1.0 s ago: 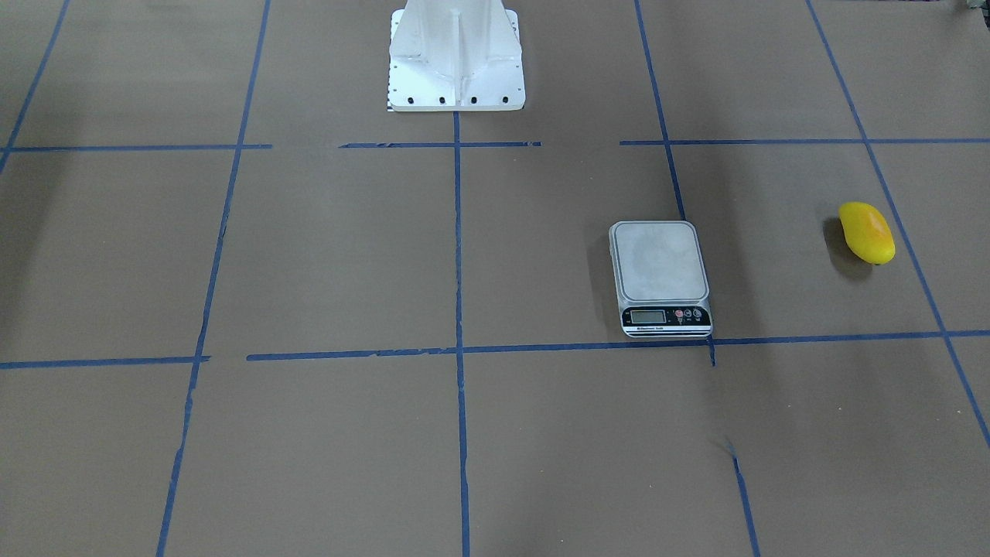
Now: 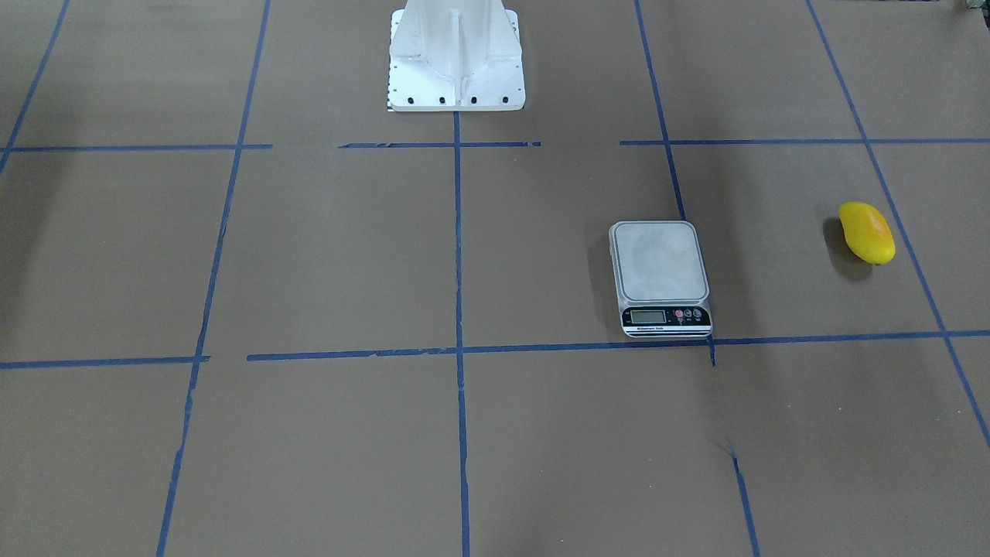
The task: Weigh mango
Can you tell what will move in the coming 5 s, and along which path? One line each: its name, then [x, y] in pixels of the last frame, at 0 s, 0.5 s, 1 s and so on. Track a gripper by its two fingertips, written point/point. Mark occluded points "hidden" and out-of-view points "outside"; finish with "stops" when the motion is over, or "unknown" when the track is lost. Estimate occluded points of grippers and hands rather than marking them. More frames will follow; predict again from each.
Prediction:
yellow mango: [868, 232] [868, 232] [868, 232] [868, 232] [868, 232] [868, 232] [868, 232] [868, 232] [861, 225] [855, 218] [848, 211]
black robot gripper: outside outside outside outside outside [905, 249]/[916, 232] [886, 246]/[897, 229] [863, 242]/[875, 225] [851, 233]/[865, 216] [841, 224]/[856, 206] [830, 215]/[847, 197]

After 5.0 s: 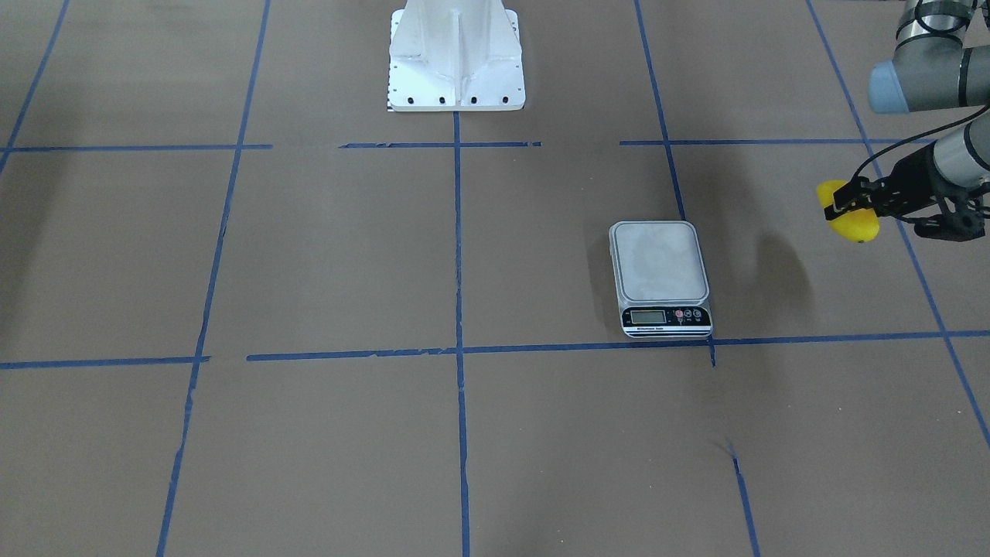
yellow mango: [848, 210] [764, 225] [688, 239] [682, 250] [676, 260] stops
black robot gripper: [829, 215]/[846, 197] [745, 230]/[762, 210] [669, 244]/[685, 224] [660, 252]/[677, 232] [652, 260]/[670, 240] [647, 265]/[665, 244] outside outside outside outside outside

